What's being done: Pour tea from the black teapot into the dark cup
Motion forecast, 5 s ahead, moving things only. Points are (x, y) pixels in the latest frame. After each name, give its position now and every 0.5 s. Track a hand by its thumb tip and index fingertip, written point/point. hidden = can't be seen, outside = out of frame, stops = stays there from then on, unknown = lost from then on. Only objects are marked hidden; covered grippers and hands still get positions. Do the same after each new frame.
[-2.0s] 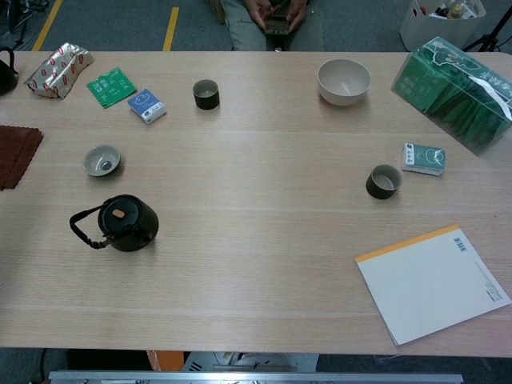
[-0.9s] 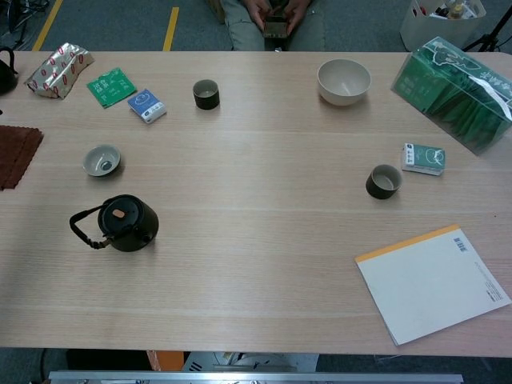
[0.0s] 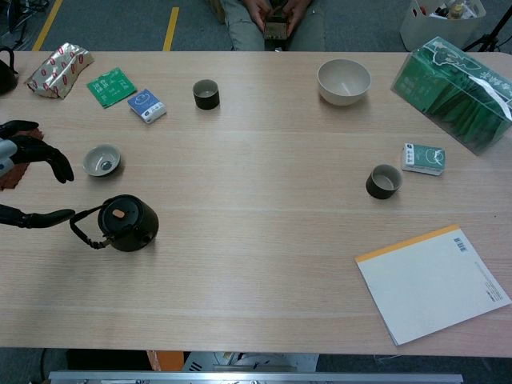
left robot hand: (74, 213)/(71, 178) (94, 226)/(90, 203) (108, 243)/(101, 221) (115, 253)/(107, 230) (115, 257)/(107, 234) (110, 261)/(105, 236) (108, 266)/(101, 240) (107, 270)/(99, 244) (106, 274)/(98, 248) (110, 279)/(98, 257) (119, 271)/(90, 257)

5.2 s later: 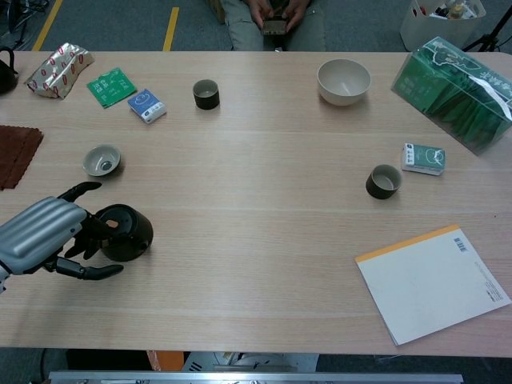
black teapot: (121, 232) (105, 221) (86, 206) (79, 193) (72, 187) (63, 176) (58, 171) (52, 174) (46, 177) (41, 179) (38, 180)
left robot hand: (122, 267)/(86, 258) (115, 230)/(75, 229) (105, 192)/(64, 195) (95, 168)/(52, 175) (84, 165)/(44, 164) (78, 160)/(39, 155) (73, 158)/(33, 151) (67, 160)/(27, 152) (60, 163)/(21, 156) (54, 166)/(15, 159) (51, 167)/(12, 160)
right robot hand: outside outside outside outside outside outside (510, 172)/(493, 119) (474, 180)/(441, 131) (438, 190)/(402, 146) (408, 196)/(375, 159) (396, 190)/(368, 164)

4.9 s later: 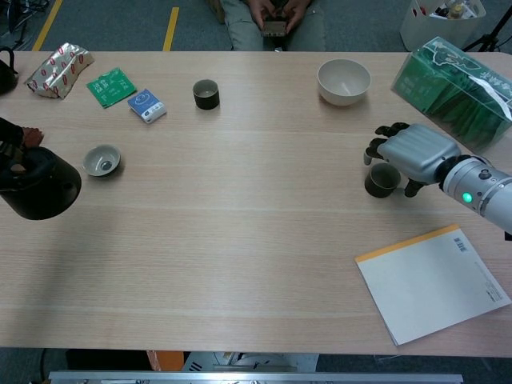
black teapot: (38, 180) (37, 180) (36, 177) (33, 178) (27, 182) (22, 184) (19, 185) (18, 185) (19, 181) (51, 175) (94, 170)
dark cup: (382, 181) (378, 179) (335, 171) (270, 172) (227, 190) (216, 198) stops
left robot hand: (51, 166)/(12, 160) (50, 167)/(11, 161) (48, 164)/(7, 157) (44, 164)/(4, 158) (37, 168)/(0, 161) (31, 171)/(0, 164) (29, 172)/(0, 166) (27, 171)/(0, 165) (32, 166)/(0, 160) (68, 161)/(29, 153) (112, 159)/(77, 149)
right robot hand: (395, 190)/(367, 163) (390, 189)/(365, 166) (347, 182)/(322, 158) (283, 183)/(256, 160) (239, 199)/(213, 177) (228, 206)/(203, 186) (227, 208)/(200, 187) (226, 209)/(183, 175) (241, 186)/(192, 145) (334, 135)/(283, 80) (427, 136)/(380, 70)

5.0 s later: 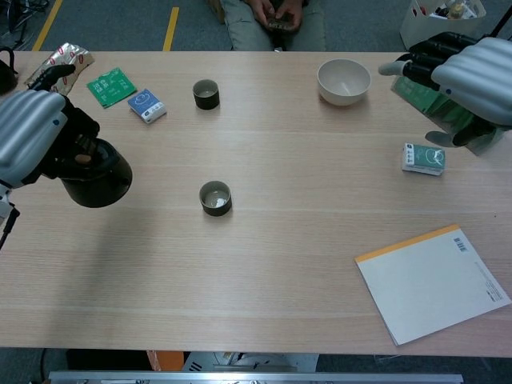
black teapot: (94, 170) (109, 164) (125, 159) (147, 160) (163, 162) (173, 160) (175, 159) (173, 159) (174, 160) (173, 158) (171, 156)
left robot hand: (112, 159)/(77, 149) (131, 153)/(99, 146) (151, 149)/(122, 144) (174, 153)/(148, 148) (192, 159)/(168, 152) (204, 160)/(181, 154) (207, 162)/(185, 156) (207, 165)/(187, 159) (209, 166)/(189, 160) (208, 163)/(188, 158) (206, 162)/(186, 156)
human hand on the right: (278, 17)/(291, 30) (277, 18)/(291, 30) (278, 18)/(290, 31) (280, 18)/(290, 31) (285, 19)/(290, 30) (287, 19)/(290, 30) (285, 16)/(290, 29) (288, 5)/(292, 23) outside outside outside

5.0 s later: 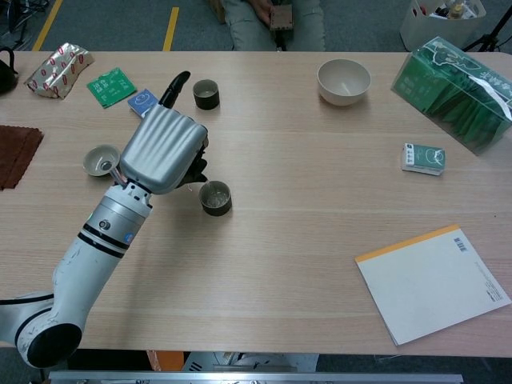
black teapot: (171, 156) (173, 159) (172, 165) (133, 170) (117, 190) (119, 205) (122, 209) stops
left robot hand: (206, 162)/(186, 156) (206, 163)/(186, 158) (199, 160)/(174, 155) (155, 158)/(126, 154) (138, 177)/(108, 172) (134, 196)/(110, 188) (132, 204)/(115, 193) (133, 203)/(118, 194) (133, 200)/(123, 193) (136, 195)/(133, 181) (142, 189)/(143, 157)
human hand on the left: (272, 11)/(270, 25) (270, 8)/(270, 25) (270, 5)/(273, 20) (270, 4)/(271, 16) (270, 5)/(272, 19) (270, 6)/(272, 20) (270, 6)/(272, 21) (270, 7)/(272, 21) (270, 8)/(272, 22) (269, 7)/(271, 20) (265, 6)/(267, 14)

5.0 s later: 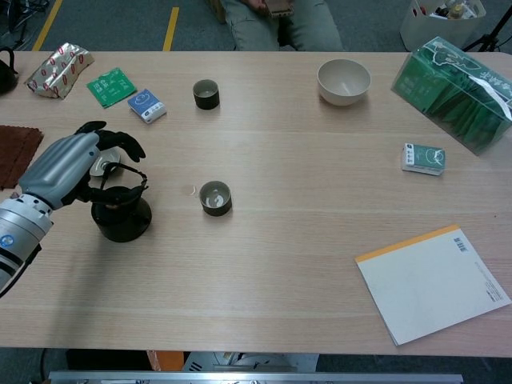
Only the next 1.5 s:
left robot hand: (142, 189)/(143, 157) (82, 160)/(86, 124) (26, 152)/(29, 114) outside
human hand on the left: (265, 6)/(267, 14) (268, 7)/(271, 16) (265, 15)/(269, 27) (264, 16)/(268, 30)
human hand on the right: outside (302, 11)/(299, 21) (291, 24)/(284, 40) (290, 26)/(286, 41)

